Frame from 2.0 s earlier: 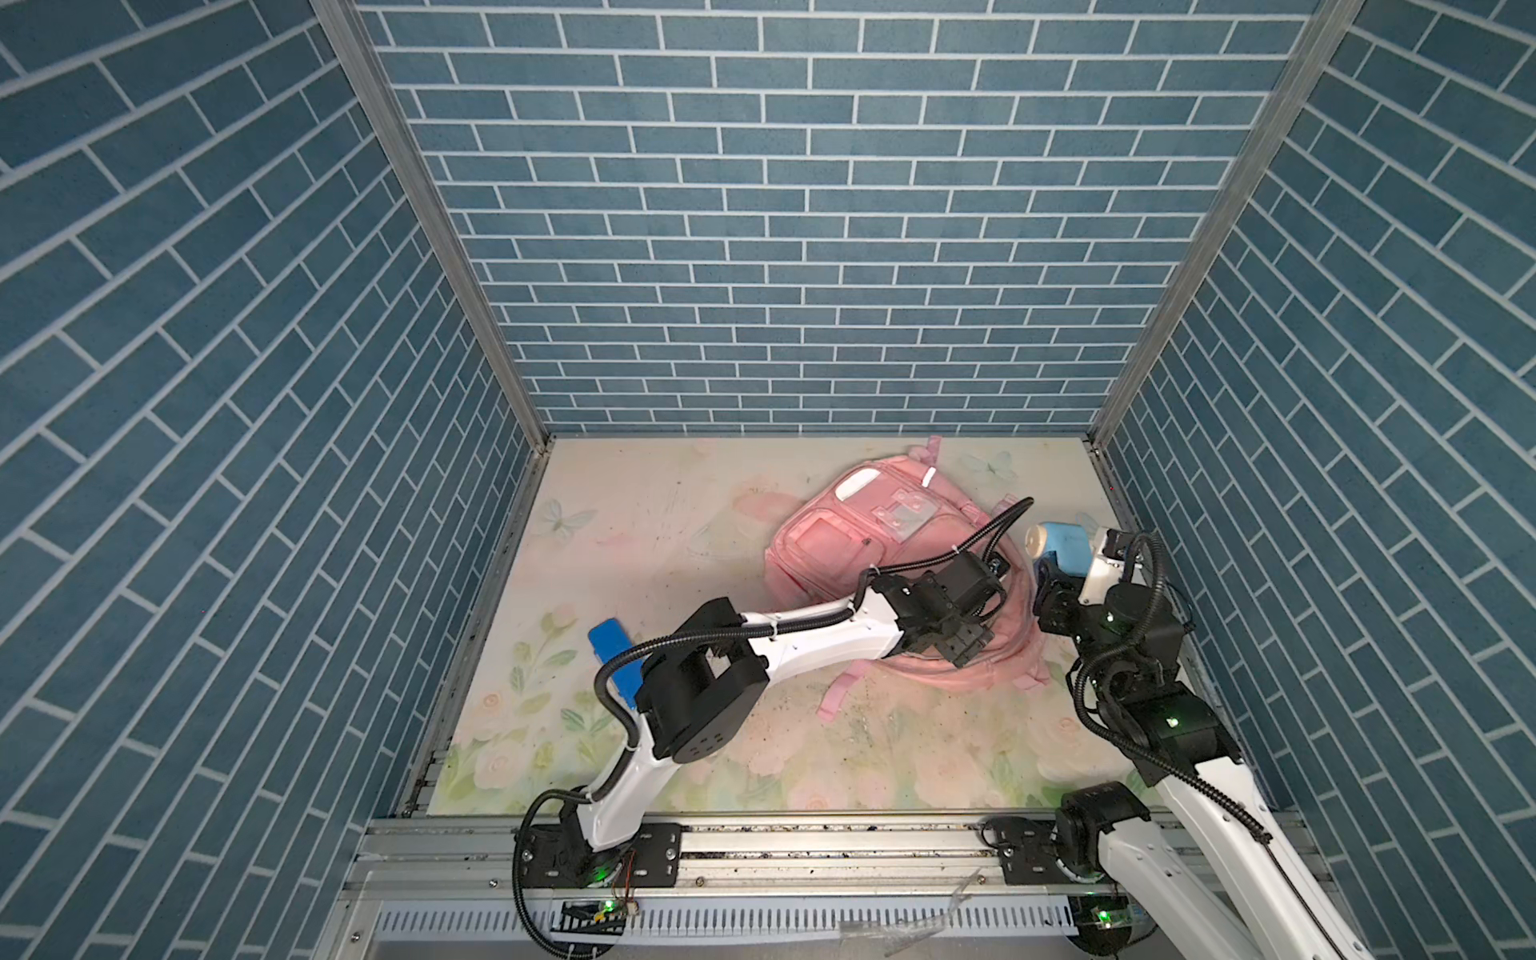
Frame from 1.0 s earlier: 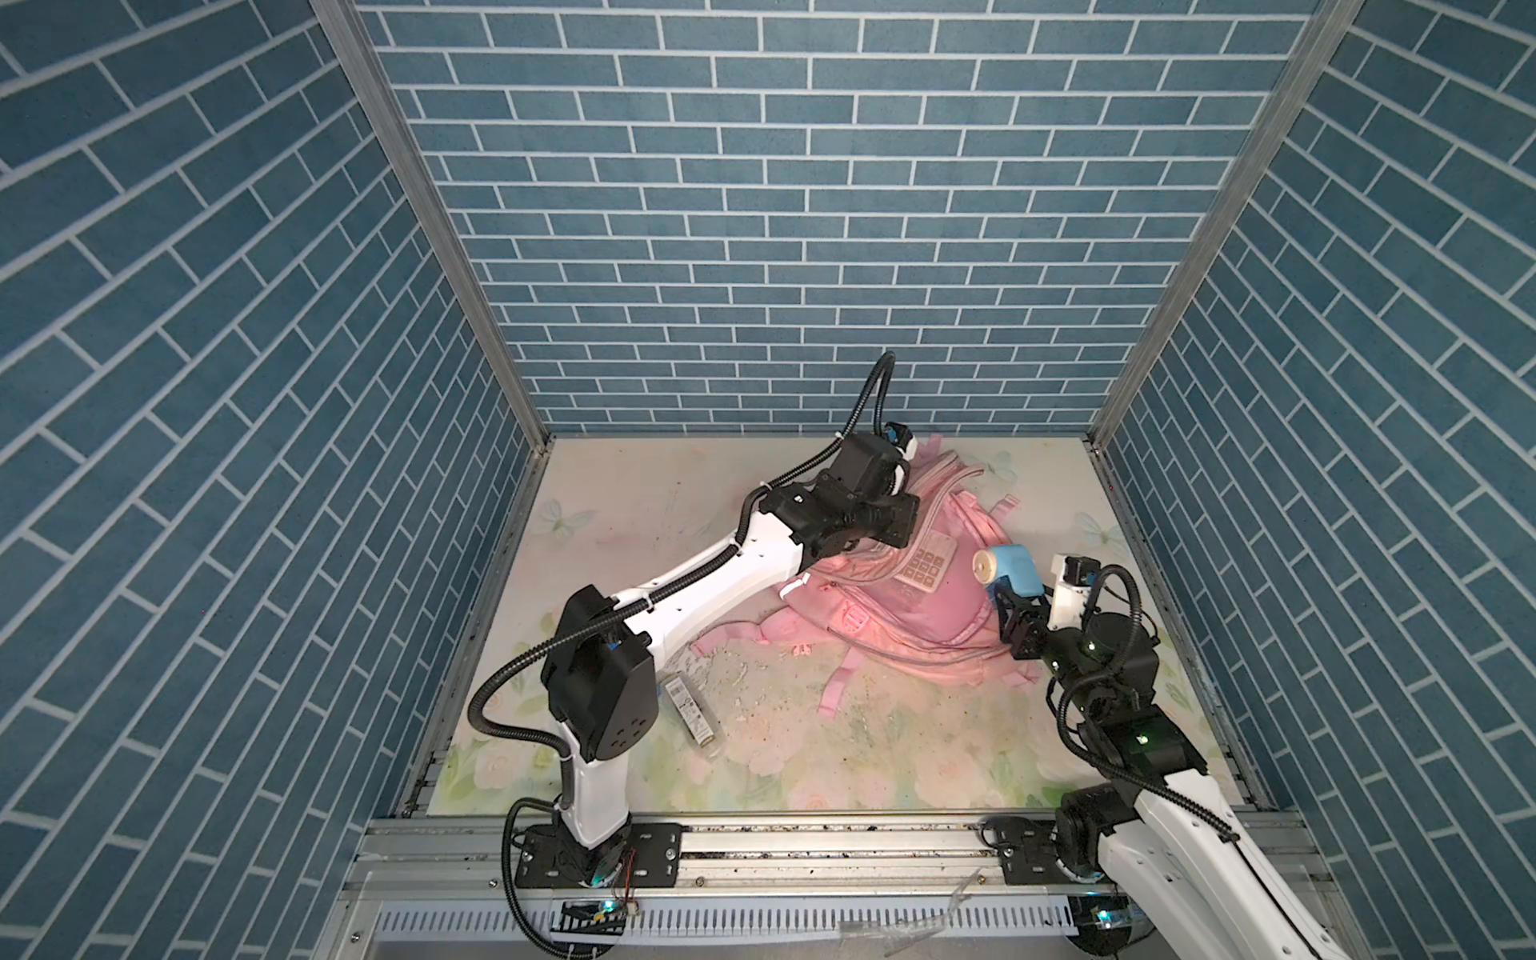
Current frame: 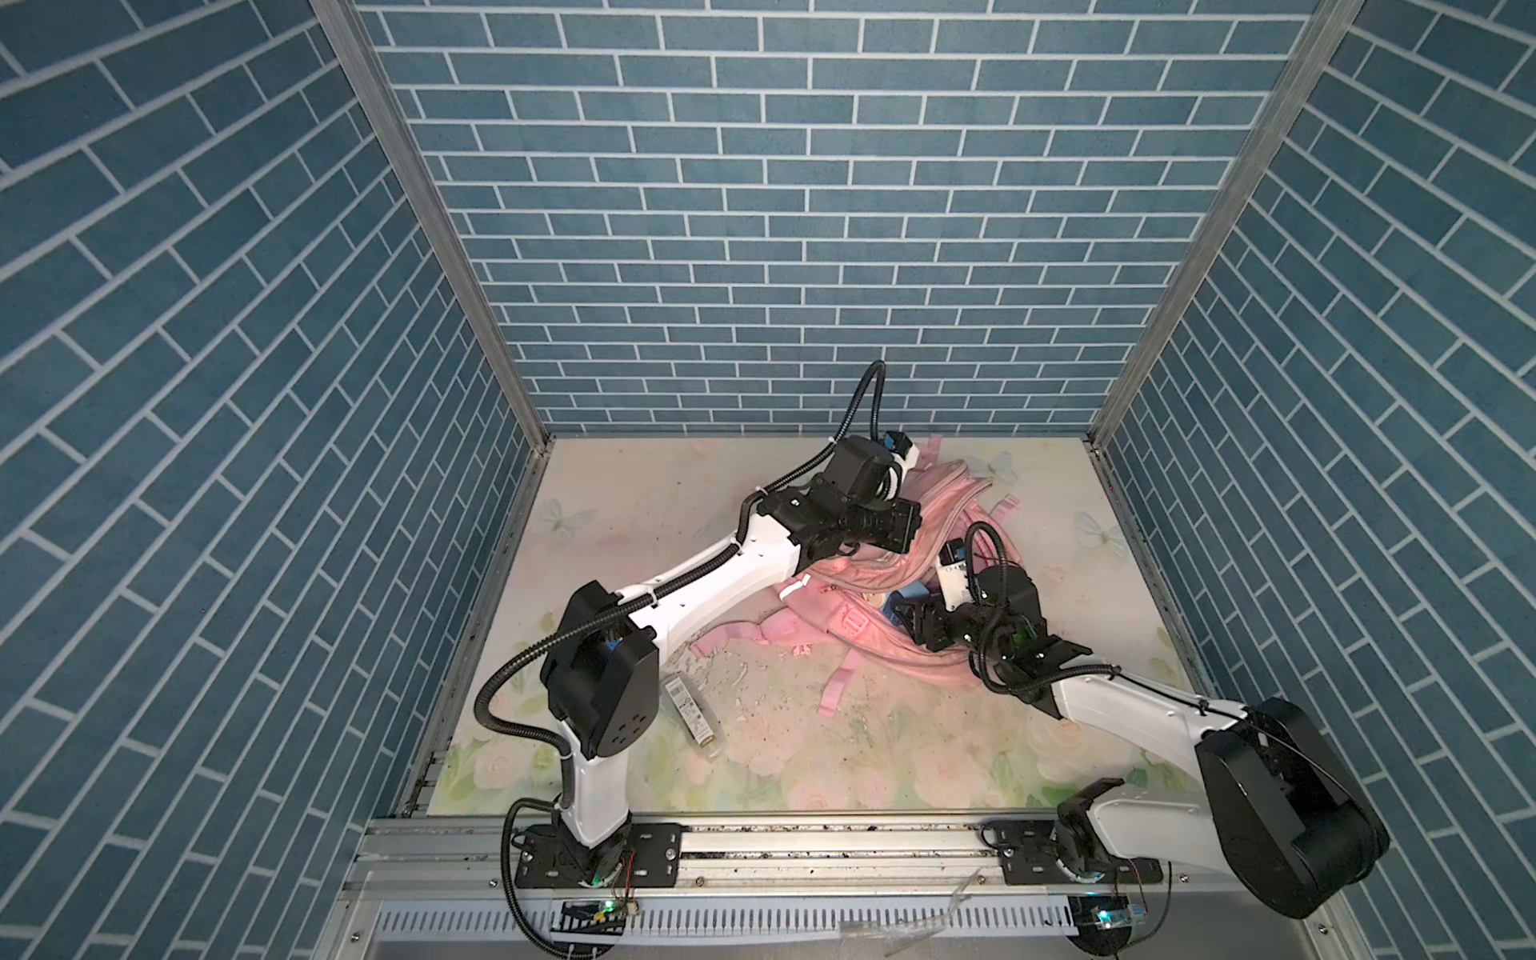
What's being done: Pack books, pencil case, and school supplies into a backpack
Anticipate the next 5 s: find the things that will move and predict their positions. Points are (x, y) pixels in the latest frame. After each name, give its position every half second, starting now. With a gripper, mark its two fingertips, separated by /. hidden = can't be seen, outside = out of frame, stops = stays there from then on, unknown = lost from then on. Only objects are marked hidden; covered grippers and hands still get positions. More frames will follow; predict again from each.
left gripper: (917, 533)/(910, 542) (912, 533)/(905, 542) (920, 538)/(913, 549) (948, 558)/(940, 571) (908, 584)/(899, 597) (837, 610)/(829, 620) (836, 632)/(829, 642) (847, 657)/(840, 667) (857, 674)/(850, 684) (871, 654)/(864, 663) (884, 641)/(877, 650)
right gripper: (895, 612)/(917, 600) (888, 600)/(900, 590) (913, 603)/(920, 592) (960, 614)/(967, 599) (1003, 632)/(1012, 619) (992, 639)/(1001, 629) (978, 638)/(986, 629) (990, 590)/(996, 579) (976, 527)/(983, 516) (976, 558)/(981, 548) (959, 588)/(965, 579)

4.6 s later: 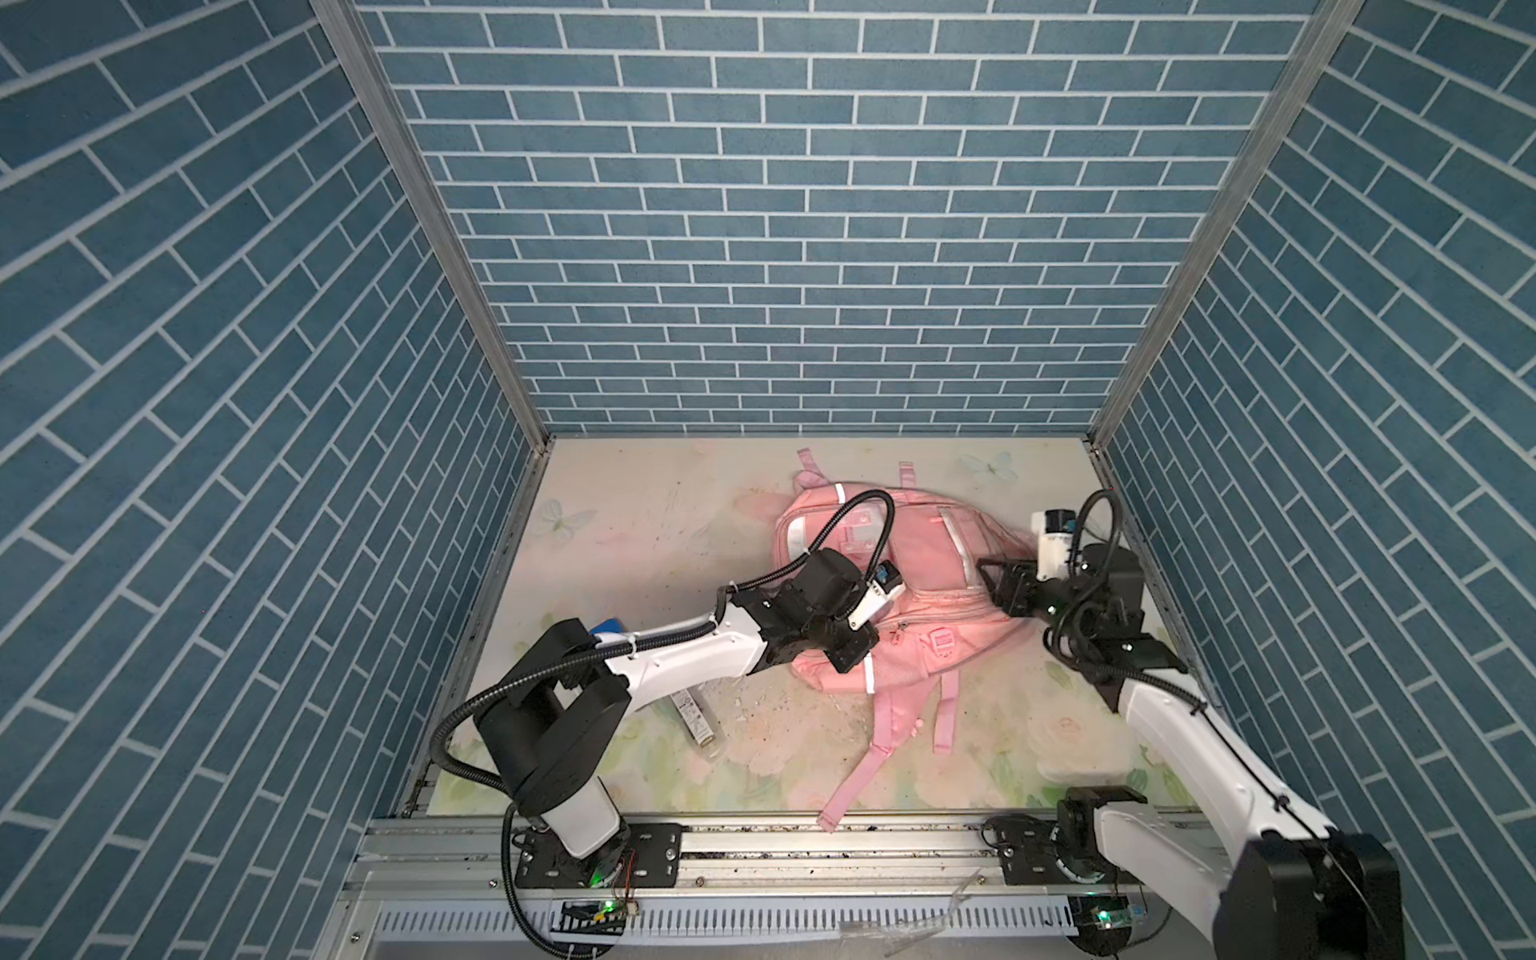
pink backpack: (905, 583) (909, 580) (914, 578) (917, 576) (917, 576) (917, 577) (910, 581) (891, 572) (875, 548) stops
left gripper: (874, 648)/(866, 658) (886, 639)/(879, 648) (899, 630)/(892, 639) (908, 621)/(901, 631) (914, 615)/(906, 625) (914, 617)/(907, 627) (898, 622)/(890, 631) (864, 615)/(857, 623) (838, 581)/(831, 590) (868, 570)/(857, 588) (901, 579)/(888, 596)
right gripper: (977, 569)/(982, 559) (955, 593)/(960, 584) (932, 617)/(939, 609) (916, 630)/(924, 623) (921, 638)/(928, 629) (936, 623)/(943, 615) (943, 607)/(950, 602) (975, 607)/(982, 602) (944, 611)/(951, 604) (932, 610)/(939, 603) (931, 611)/(938, 604)

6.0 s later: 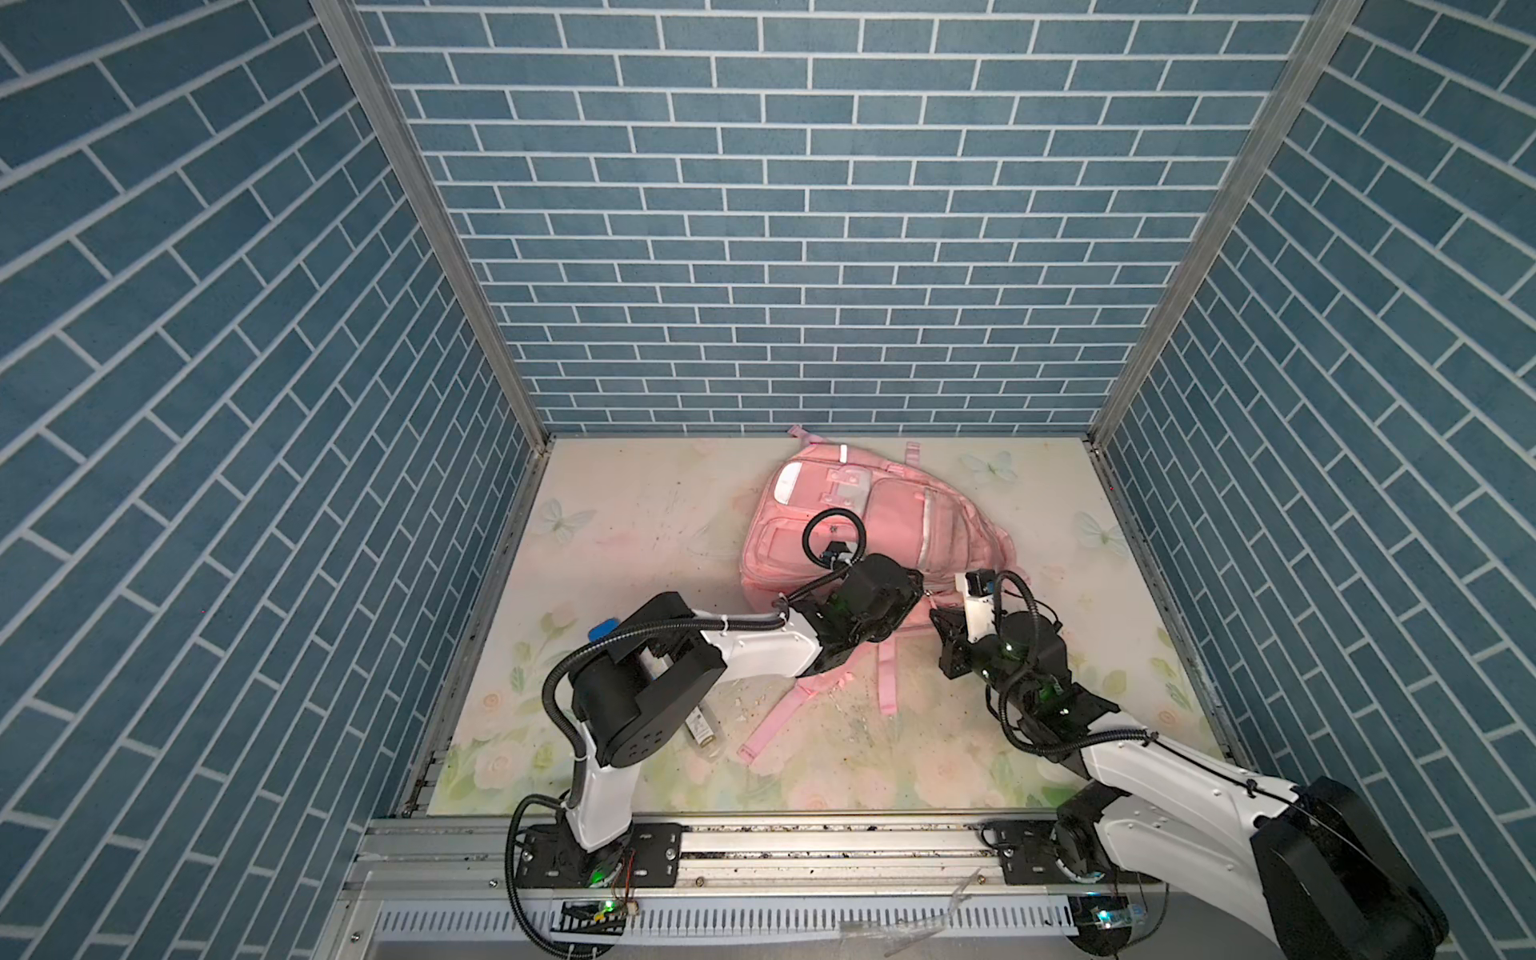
left gripper: (926, 588)/(919, 598) (914, 586)/(907, 598) (869, 590)/(862, 600) (814, 550)/(807, 560) (799, 558)/(792, 570) (847, 590)/(840, 602) (872, 601)/(865, 612) (873, 597)/(866, 606) (857, 583)/(850, 595) (823, 581)/(816, 590) (823, 581)/(816, 590)
right gripper: (929, 614)/(936, 610) (941, 614)/(948, 607) (965, 598)/(972, 590) (910, 615)/(917, 607) (893, 610)/(900, 603) (895, 613)/(902, 606) (895, 614)/(902, 607) (900, 616)/(908, 609) (939, 602)/(947, 594) (955, 588)/(962, 581) (955, 563)/(961, 556)

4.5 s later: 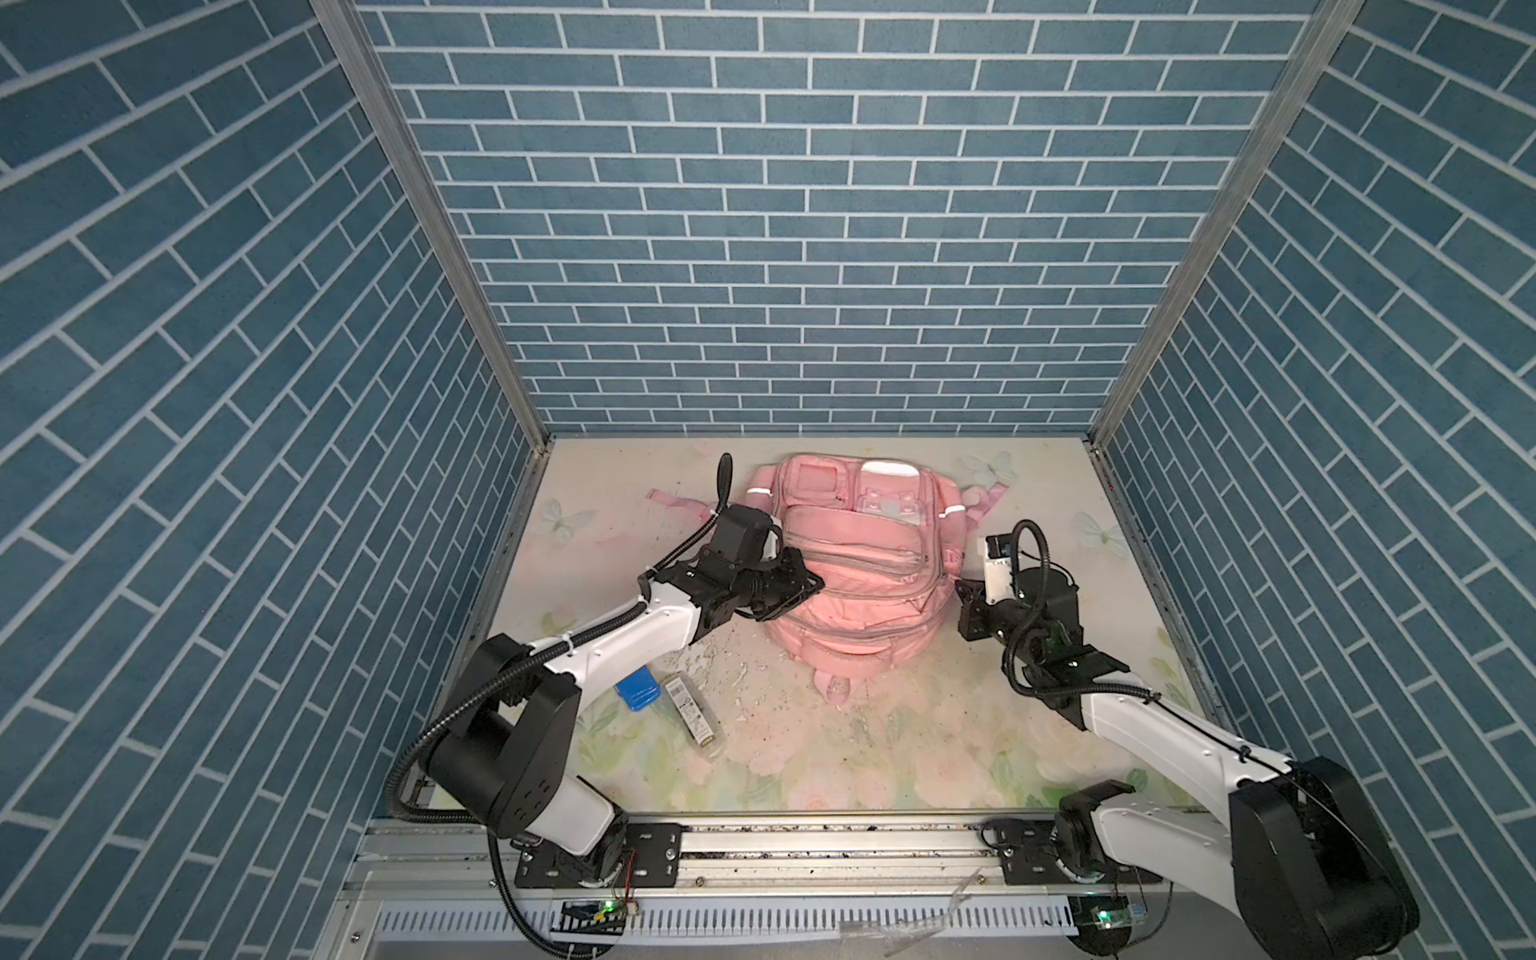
pink backpack: (859, 562) (859, 565) (859, 569) (859, 571) (858, 571) (857, 571) (850, 571) (828, 588) (816, 595) stops
left gripper: (823, 581)/(816, 590) (823, 581)/(816, 590) (840, 582)/(831, 596) (898, 592)/(882, 613) (907, 606)/(893, 623) (903, 619)/(893, 630) (888, 619)/(878, 629) (838, 617)/(830, 626) (818, 617)/(811, 626) stops
right gripper: (955, 588)/(962, 581) (955, 563)/(961, 556) (966, 547)/(970, 538) (972, 554)/(979, 544) (967, 568)/(973, 558) (963, 581)/(968, 571) (948, 581)/(953, 571) (907, 581)/(924, 554) (883, 588)/(895, 562) (879, 587)/(886, 572) (880, 588)/(885, 580)

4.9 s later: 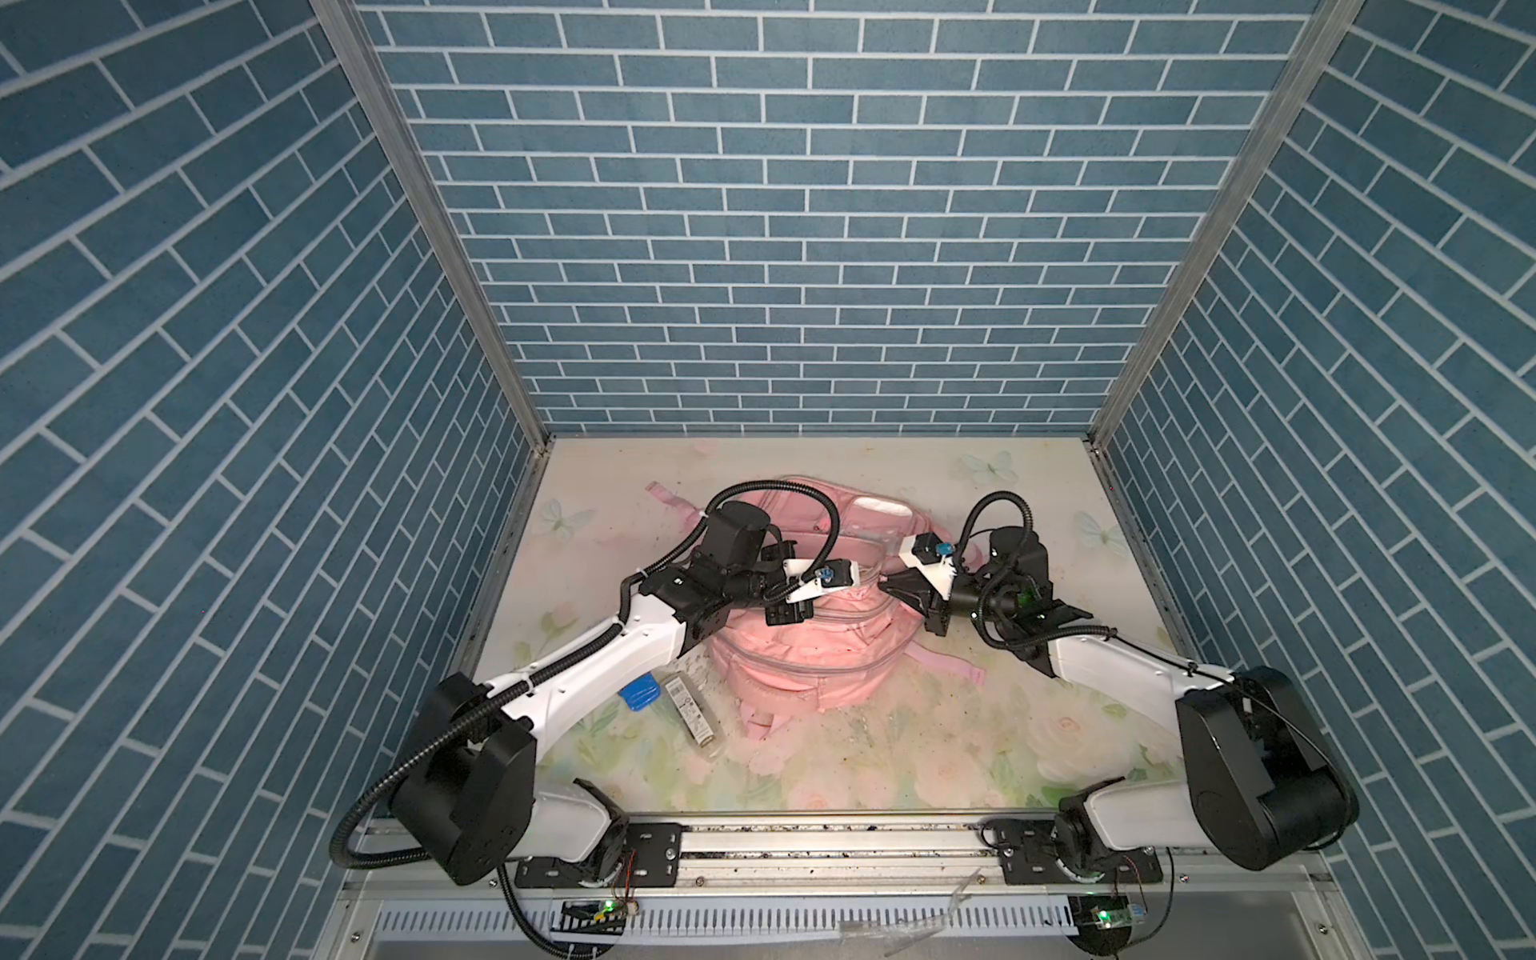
pink backpack: (816, 595) (833, 605) (842, 606) (847, 607) (851, 603) (869, 586) (877, 574) stops
left gripper: (814, 612)/(806, 622) (856, 628)/(848, 638) (840, 618)/(831, 632) (821, 620)/(812, 634) (814, 632)/(806, 642) (865, 611)/(858, 623) (865, 593)/(858, 605) (902, 596)/(893, 608) (917, 595)/(907, 607) (924, 588)/(910, 602) (903, 591)/(891, 604)
right gripper: (876, 586)/(881, 578) (896, 595)/(901, 588) (909, 600)/(914, 593) (916, 602)/(921, 594) (920, 588)/(925, 581) (948, 540)/(953, 533) (934, 557)/(938, 550) (942, 548)/(947, 541) (934, 566)/(938, 559) stops

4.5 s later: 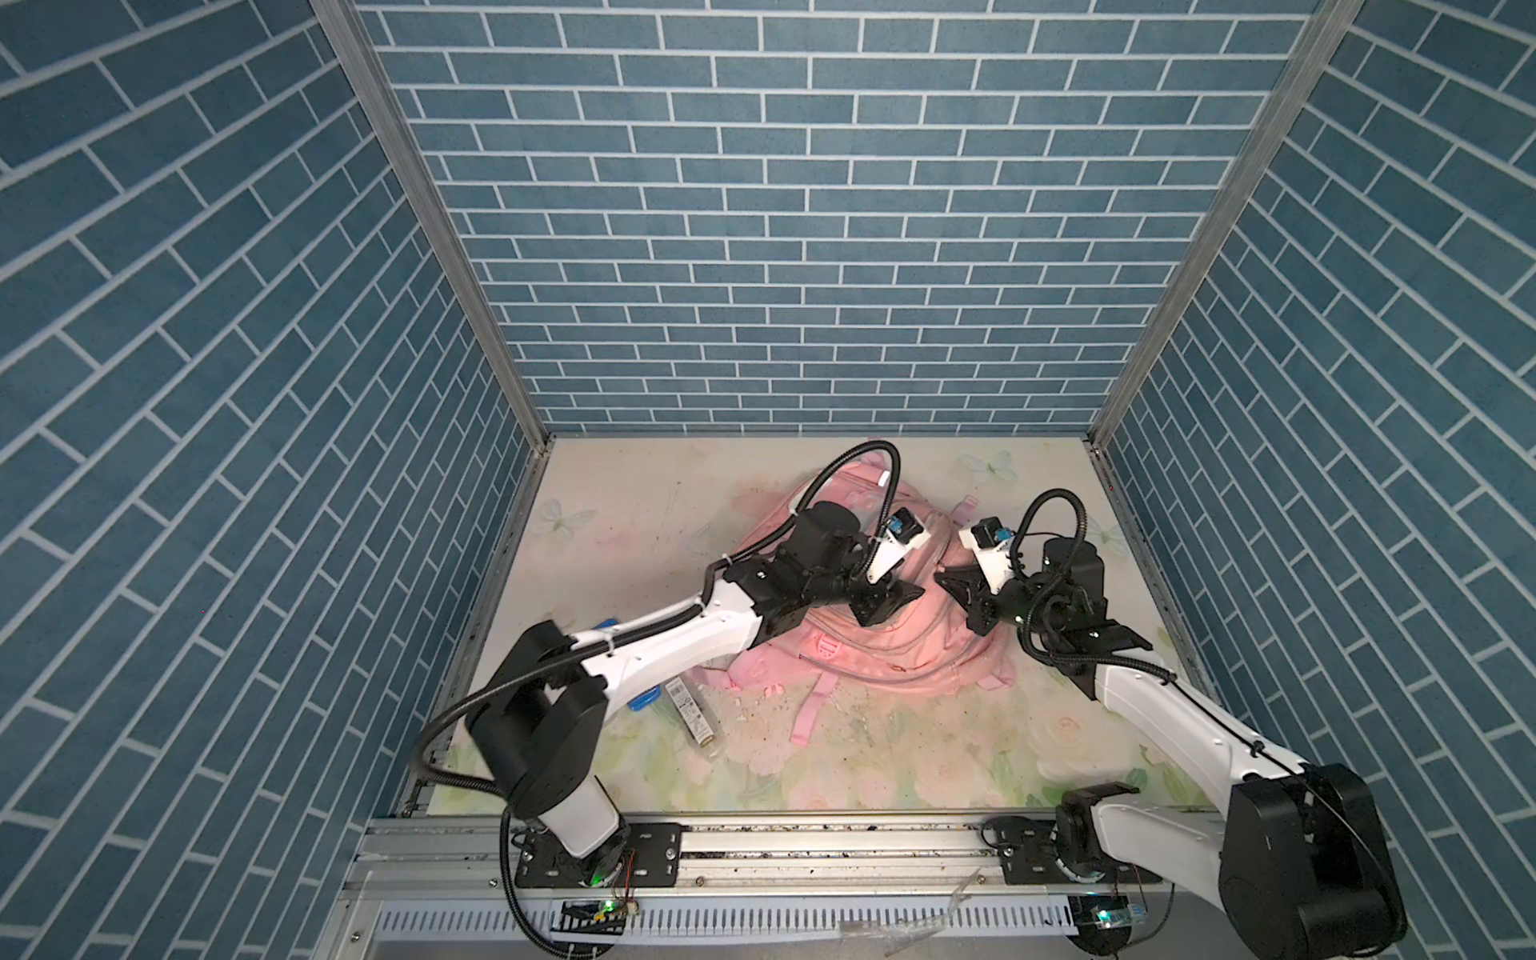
left gripper: (924, 588)/(910, 602) (903, 591)/(891, 604) (882, 594)/(873, 606) (862, 598)/(854, 607) (887, 578)/(879, 588) (916, 576)/(907, 588) (919, 578)/(910, 587) (917, 570)/(908, 582) (930, 563)/(919, 575) (925, 571)/(914, 583) (914, 583)/(904, 595)
right gripper: (934, 576)/(938, 569) (934, 574)/(938, 566) (934, 571)/(938, 564) (934, 569)/(938, 562) (937, 559)/(942, 552) (955, 551)/(960, 543) (956, 564)/(961, 557) (936, 574)/(943, 567) (935, 578)/(942, 571) (933, 583)/(940, 576) (928, 588)/(935, 581)

